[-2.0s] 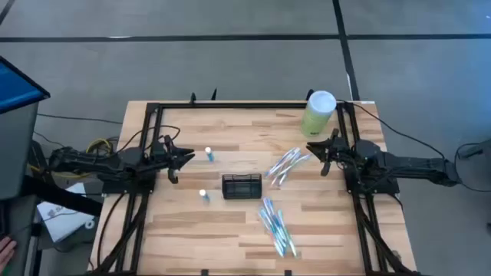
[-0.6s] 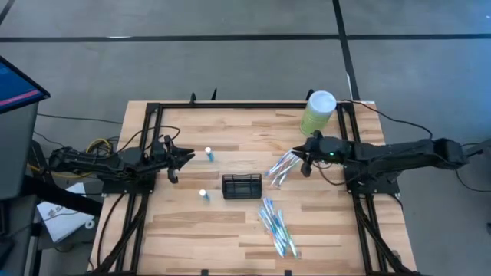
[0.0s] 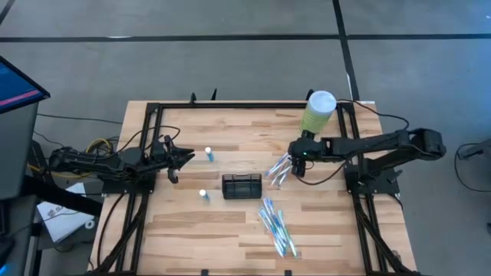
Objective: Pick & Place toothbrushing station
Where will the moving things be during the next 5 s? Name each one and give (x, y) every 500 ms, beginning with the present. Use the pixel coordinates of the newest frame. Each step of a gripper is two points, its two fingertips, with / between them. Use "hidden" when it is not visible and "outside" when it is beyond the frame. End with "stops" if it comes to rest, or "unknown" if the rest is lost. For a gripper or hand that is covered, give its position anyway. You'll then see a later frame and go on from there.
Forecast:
pink and white toothbrush: (285, 163) (285, 163) (285, 163) (285, 162) (284, 160) (281, 157) (274, 154) (270, 157) stops
robot's left gripper: (195, 151)/(195, 155) (196, 152)/(196, 156) (196, 152)/(197, 156) (196, 152)/(197, 156) (196, 152)/(197, 155) (197, 154)/(198, 158) (201, 154)/(202, 157) (219, 152)/(220, 156) (237, 147)/(239, 153) (250, 149)/(252, 158) (256, 153)/(258, 162)
robot's right gripper: (288, 158)/(291, 148) (289, 160)/(291, 150) (288, 162)/(290, 153) (288, 163)/(288, 158) (286, 159)/(286, 158) (286, 156)/(286, 156) (280, 152)/(280, 151) (276, 157)/(276, 156) stops

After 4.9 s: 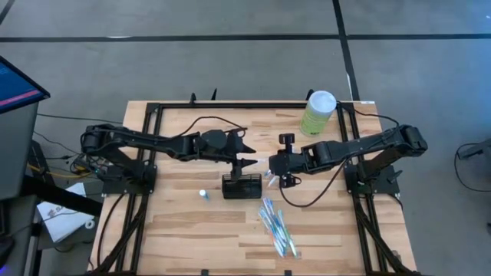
pink and white toothbrush: (269, 159) (269, 159) (269, 159) (269, 159) (267, 158) (257, 156) (242, 153) (239, 154) stops
robot's left gripper: (255, 153)/(256, 161) (261, 153)/(263, 161) (262, 154)/(263, 161) (261, 158)/(261, 159) (260, 158)/(261, 159) (255, 158)/(255, 159) (233, 157)/(233, 157) (232, 160)/(232, 161) stops
robot's right gripper: (274, 158)/(274, 157) (273, 158)/(273, 157) (273, 158)/(273, 157) (273, 158)/(273, 157) (274, 161)/(274, 155) (278, 159)/(279, 151) (264, 160)/(266, 152) (246, 165)/(246, 157) (250, 166)/(250, 158) (246, 163)/(246, 155) (241, 160)/(241, 152)

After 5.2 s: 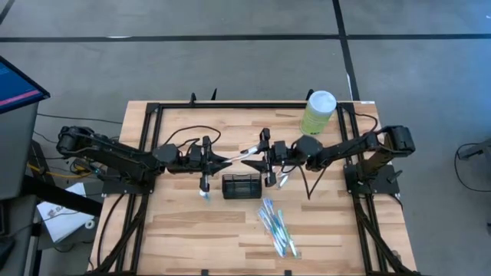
pink and white toothbrush: (239, 156) (238, 159) (236, 160) (247, 165) (259, 169) (260, 169) (259, 171) (255, 174) (255, 176) (257, 176) (259, 175)
robot's right gripper: (241, 160)/(240, 152) (240, 158)/(240, 158) (240, 160)/(240, 160) (251, 160)/(251, 160) (259, 166)/(259, 166) (260, 166)/(260, 166) (258, 168)/(258, 167) (254, 173)/(254, 170) (254, 174)/(254, 172) (257, 176)/(257, 169) (260, 172)/(260, 164)

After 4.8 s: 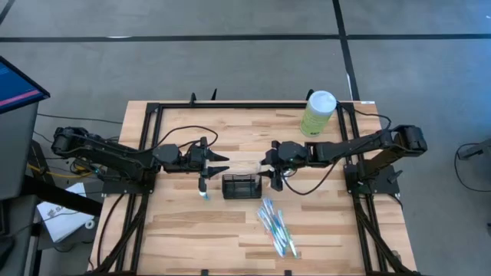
green and white toothbrush: (294, 165) (294, 165) (294, 165) (294, 165) (294, 165) (294, 165) (294, 165) (297, 169) (295, 165) (284, 155) (271, 150)
robot's right gripper: (258, 174)/(258, 165) (268, 173)/(268, 166) (283, 171)/(284, 164) (294, 170)/(295, 164) (297, 168)/(299, 162) (298, 167)/(299, 161) (297, 169)/(298, 163) (298, 167)/(298, 166) (297, 163)/(297, 163) (286, 155)/(286, 155) (273, 150)/(273, 149)

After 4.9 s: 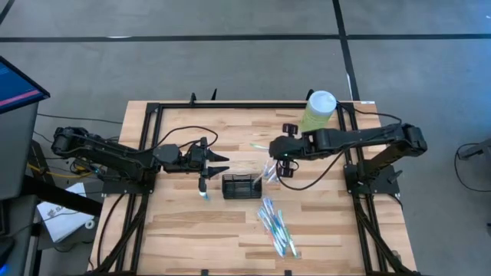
green and white toothbrush: (272, 150) (262, 151) (256, 154) (250, 156) (245, 159) (242, 159) (241, 159) (240, 159) (233, 158) (225, 156) (229, 160)
robot's left gripper: (229, 160)/(229, 167) (229, 157)/(229, 164) (228, 154)/(229, 161) (226, 153)/(226, 160) (232, 155)/(232, 163) (243, 156)/(243, 164) (247, 156)/(247, 164) (248, 160)/(248, 161) (246, 163)/(246, 163) (233, 164)/(232, 164) (235, 169)/(235, 169)
robot's right gripper: (275, 150)/(275, 150) (262, 152)/(262, 151) (251, 154)/(251, 154) (245, 157)/(245, 156) (242, 159)/(242, 159) (240, 161)/(240, 161) (239, 162)/(239, 162) (239, 162)/(239, 162) (248, 163)/(248, 158) (251, 169)/(250, 166) (242, 155)/(241, 154)

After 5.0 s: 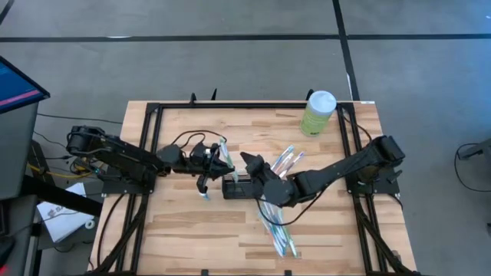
green and white toothbrush: (229, 160) (231, 163) (232, 166) (232, 168) (232, 169) (232, 171) (232, 172) (232, 173) (234, 177) (251, 179) (265, 179)
robot's left gripper: (235, 169)/(235, 169) (235, 171)/(235, 172) (234, 177)/(234, 177) (234, 181)/(233, 181) (233, 181)/(233, 181) (232, 184)/(232, 184) (232, 182)/(230, 184) (223, 174)/(219, 179) stops
robot's right gripper: (242, 155)/(241, 154) (242, 161)/(240, 160) (240, 164)/(237, 163) (235, 163)/(232, 162) (232, 165)/(228, 165) (228, 158)/(227, 158) (229, 158)/(229, 158) (230, 160)/(230, 159) (233, 162)/(233, 161) (252, 171)/(252, 170) (257, 176)/(257, 176)

